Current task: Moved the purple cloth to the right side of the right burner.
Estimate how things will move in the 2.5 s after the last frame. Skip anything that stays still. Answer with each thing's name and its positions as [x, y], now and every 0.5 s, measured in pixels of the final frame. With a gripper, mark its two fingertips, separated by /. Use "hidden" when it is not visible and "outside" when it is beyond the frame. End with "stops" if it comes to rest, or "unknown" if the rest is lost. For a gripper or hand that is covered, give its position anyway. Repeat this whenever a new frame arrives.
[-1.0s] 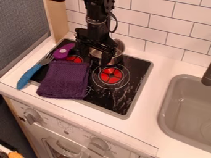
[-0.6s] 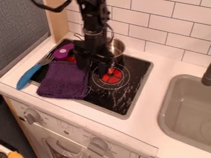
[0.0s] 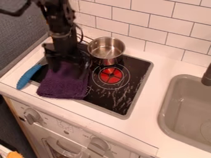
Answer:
purple cloth: [66, 79] [67, 78] [70, 77] [106, 87] [121, 90] [133, 93]
black robot gripper: [55, 72]/[77, 78] [57, 75]/[78, 82] [62, 74]/[82, 80] [99, 79]/[118, 90] [112, 79]/[134, 91] [122, 78]/[146, 91]

